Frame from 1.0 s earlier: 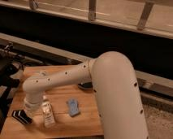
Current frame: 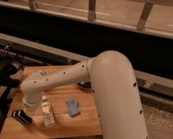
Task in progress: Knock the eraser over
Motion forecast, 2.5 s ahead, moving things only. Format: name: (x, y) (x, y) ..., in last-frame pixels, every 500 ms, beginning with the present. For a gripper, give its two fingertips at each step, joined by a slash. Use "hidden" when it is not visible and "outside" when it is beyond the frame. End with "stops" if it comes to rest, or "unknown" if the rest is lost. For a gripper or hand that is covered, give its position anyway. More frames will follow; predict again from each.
black eraser with white stripes: (22, 117) (22, 117) (22, 117) (26, 115) (30, 113) (33, 111)
clear plastic bottle: (48, 112) (48, 112) (48, 112) (54, 112) (59, 112) (63, 112)
robot's right gripper: (30, 118)/(30, 116) (27, 123)/(28, 122) (21, 132)/(22, 131) (19, 129)/(23, 123) (18, 124)/(20, 122) (20, 124)/(21, 123)

